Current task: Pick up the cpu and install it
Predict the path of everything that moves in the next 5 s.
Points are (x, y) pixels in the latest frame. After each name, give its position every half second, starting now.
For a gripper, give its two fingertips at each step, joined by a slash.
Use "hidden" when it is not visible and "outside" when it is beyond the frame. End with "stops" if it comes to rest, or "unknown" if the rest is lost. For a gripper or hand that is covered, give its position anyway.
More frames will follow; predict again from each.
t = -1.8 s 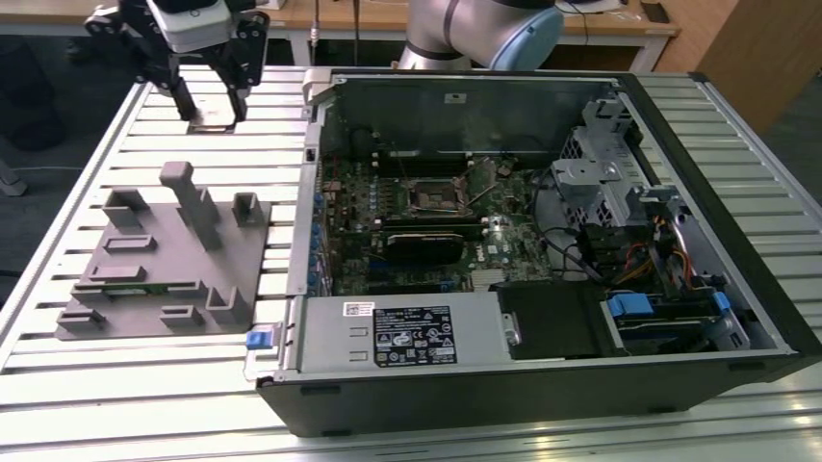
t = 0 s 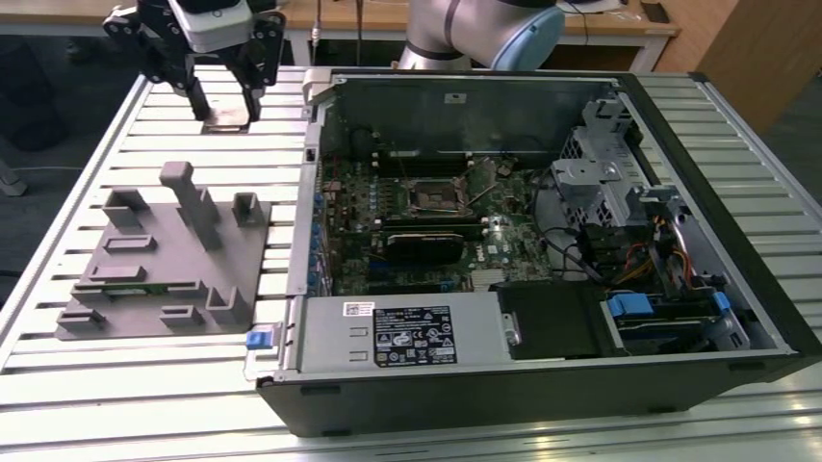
square silver CPU: (227, 114) (235, 114) (242, 114) (249, 114) (259, 114) (269, 114) (280, 114) (293, 114) (307, 114) (321, 113) (338, 112)
gripper: (256, 128)/(211, 128) (260, 128)/(215, 128) (270, 128)/(225, 128) (277, 128)/(232, 128) (286, 128)/(242, 128) (296, 127)/(252, 127) (306, 127)/(262, 127) (318, 127)/(274, 127) (329, 126)/(286, 126) (342, 125)/(299, 125) (361, 123)/(318, 123)

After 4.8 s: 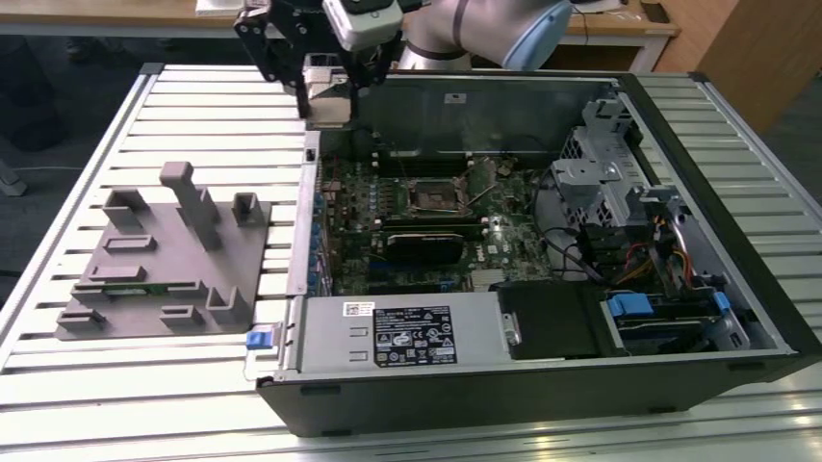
square silver CPU: (329, 113) (351, 112) (373, 111) (392, 110) (410, 108) (427, 108) (443, 107) (455, 107) stops
gripper: (353, 124)/(310, 124) (374, 123)/(331, 123) (395, 122)/(353, 122) (415, 121)/(373, 121) (432, 119)/(391, 119) (447, 116)/(406, 116) (464, 116)/(424, 115) (473, 115)/(433, 115) stops

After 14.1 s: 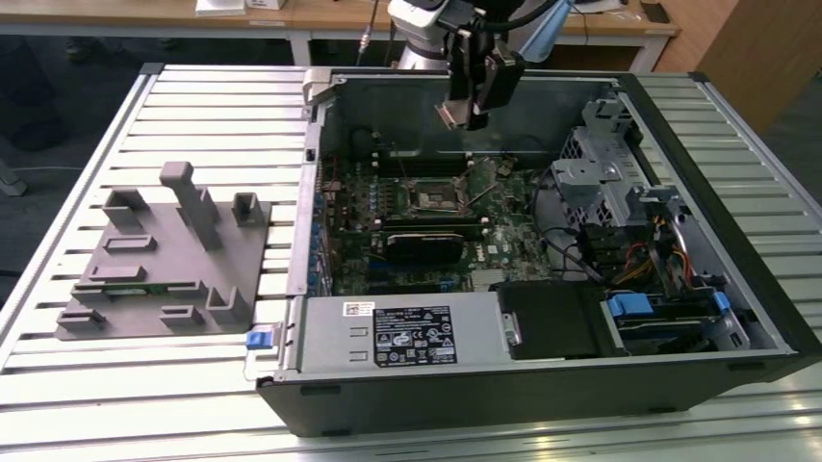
square silver CPU: (459, 113) (459, 114) (459, 114) (459, 115) (458, 117) (458, 119) (458, 122) (457, 125) (456, 131) (455, 135) (454, 140)
gripper: (474, 135)/(459, 110) (473, 137)/(461, 110) (471, 137)/(462, 111) (470, 138)/(463, 112) (470, 140)/(462, 114) (469, 142)/(462, 115) (469, 144)/(462, 117) (467, 149)/(461, 122) (466, 154)/(460, 128) (465, 159)/(459, 133) (463, 161)/(457, 135)

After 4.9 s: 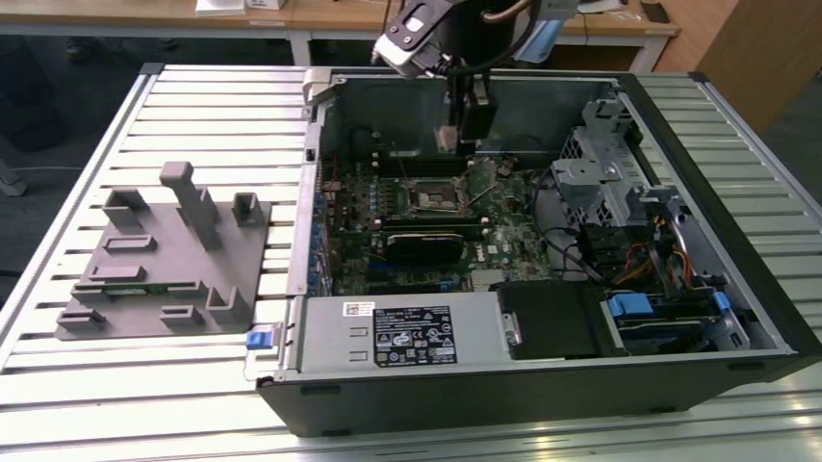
square silver CPU: (455, 139) (453, 143) (452, 148) (451, 153) (450, 155) (448, 157) (447, 157) (445, 160) (442, 163) (439, 167) (437, 171)
gripper: (464, 160)/(457, 135) (462, 164)/(456, 139) (461, 169)/(455, 144) (460, 174)/(454, 149) (459, 176)/(453, 151) (457, 177)/(452, 152) (455, 176)/(450, 152) (452, 178)/(447, 154) (450, 182)/(445, 158) (447, 186)/(443, 162) (445, 190)/(441, 167)

